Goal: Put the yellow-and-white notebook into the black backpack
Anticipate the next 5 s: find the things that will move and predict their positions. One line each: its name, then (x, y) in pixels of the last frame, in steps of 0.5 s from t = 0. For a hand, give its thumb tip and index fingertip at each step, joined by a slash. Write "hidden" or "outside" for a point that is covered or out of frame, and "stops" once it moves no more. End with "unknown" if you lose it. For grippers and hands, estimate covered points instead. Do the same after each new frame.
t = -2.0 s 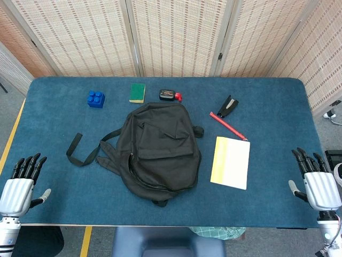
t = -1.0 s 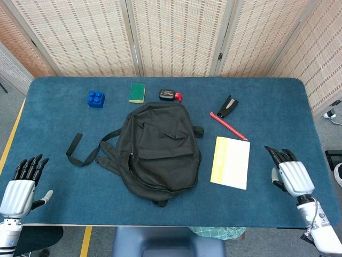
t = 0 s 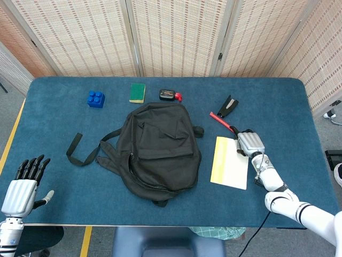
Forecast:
yellow-and-white notebook: (230, 163) (230, 163) (227, 169) (224, 178) (224, 178) (224, 178) (224, 178) (227, 173) (233, 161) (235, 157) (236, 156)
left robot hand: (53, 191)/(50, 160) (55, 191)/(52, 159) (56, 192)/(52, 160) (56, 192)/(54, 161) (59, 193)/(57, 161) stops
right robot hand: (238, 141)/(230, 127) (237, 140)/(229, 125) (229, 147)/(220, 133) (220, 162)/(207, 145) (213, 191)/(198, 167) (208, 203)/(193, 178) (207, 204)/(192, 179) (215, 200)/(202, 175) (236, 187)/(227, 161) (247, 171)/(243, 145) (244, 148)/(237, 132)

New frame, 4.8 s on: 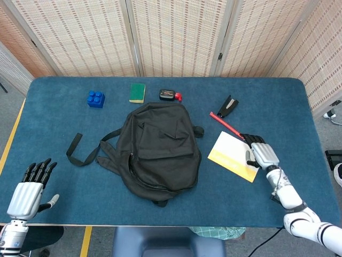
yellow-and-white notebook: (236, 156) (236, 156) (234, 158) (232, 169) (233, 178) (233, 178) (233, 178) (230, 174) (227, 168) stops
right robot hand: (248, 152)/(241, 135) (238, 141)/(230, 127) (231, 145)/(222, 132) (223, 160)/(212, 147) (227, 171)/(213, 156) (248, 189)/(235, 161) (254, 193)/(241, 164) (251, 186)/(238, 157) (248, 169)/(236, 141) (243, 175)/(234, 151) (242, 182)/(231, 163)

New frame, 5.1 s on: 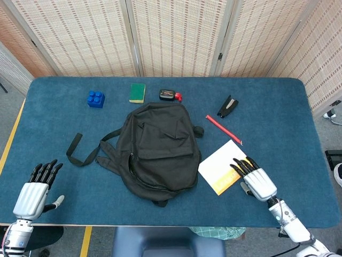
yellow-and-white notebook: (226, 167) (226, 167) (226, 167) (226, 167) (224, 164) (222, 159) (222, 159) (222, 158) (223, 159) (225, 157) (230, 142)
left robot hand: (64, 196)/(62, 164) (63, 196)/(62, 164) (63, 197)/(63, 164) (64, 197)/(63, 164) (64, 197)/(63, 164) (64, 197)/(63, 164) (64, 197)/(63, 165) (65, 197)/(64, 164) (66, 196)/(66, 164) (72, 190)/(75, 159) (95, 183)/(107, 153)
right robot hand: (242, 183)/(230, 165) (240, 184)/(228, 166) (238, 183)/(226, 165) (236, 181)/(224, 164) (233, 176)/(221, 158) (228, 171)/(214, 150) (225, 169)/(212, 153) (224, 170)/(217, 160) (226, 171)/(221, 165) (230, 165)/(226, 157) (239, 150)/(235, 140)

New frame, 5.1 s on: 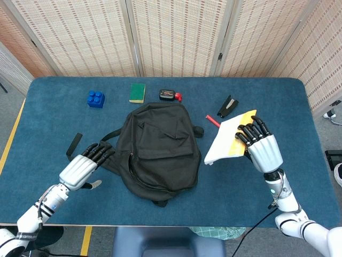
yellow-and-white notebook: (231, 138) (237, 130) (238, 132) (239, 133) (238, 135) (236, 142) (222, 162) (195, 179) (168, 179) (160, 178) (161, 177)
left robot hand: (100, 182)/(114, 152) (136, 186)/(157, 161) (151, 189)/(172, 167) (153, 186)/(165, 165) (155, 180)/(161, 163) (153, 167)/(156, 152) (152, 143)/(150, 131) (152, 130)/(147, 121) (152, 127)/(147, 119) (150, 127)/(146, 119) (150, 129)/(145, 121)
right robot hand: (241, 147)/(237, 137) (248, 139)/(244, 128) (248, 140)/(245, 128) (249, 141)/(246, 130) (249, 142)/(245, 132) (250, 152)/(244, 140) (241, 172)/(232, 158) (211, 186)/(203, 173) (182, 185)/(176, 173) (174, 183)/(166, 173) (175, 182)/(169, 174)

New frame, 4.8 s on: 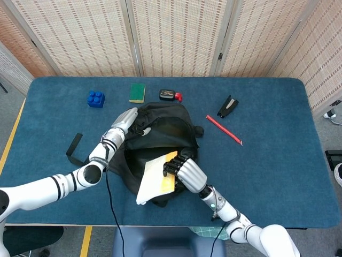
yellow-and-white notebook: (158, 178) (166, 176) (167, 167) (161, 172) (162, 166) (162, 159) (159, 159) (158, 161) (158, 163) (158, 163) hidden
left robot hand: (150, 129)/(145, 120) (149, 130)/(144, 122) (148, 130)/(143, 122) (146, 129)/(142, 121) (145, 129)/(140, 121) (145, 129)/(140, 120) (144, 129)/(140, 120) (144, 128)/(139, 120) (144, 130)/(140, 119) (145, 136)/(145, 118) (129, 138)/(130, 115)
right robot hand: (172, 183)/(165, 175) (180, 180)/(174, 173) (180, 171)/(173, 162) (173, 179)/(167, 171) (173, 173)/(167, 164) (170, 168)/(164, 157) (169, 170)/(161, 156) (174, 171)/(162, 154) (184, 173)/(170, 154) (206, 177)/(193, 158) (233, 173)/(223, 148)

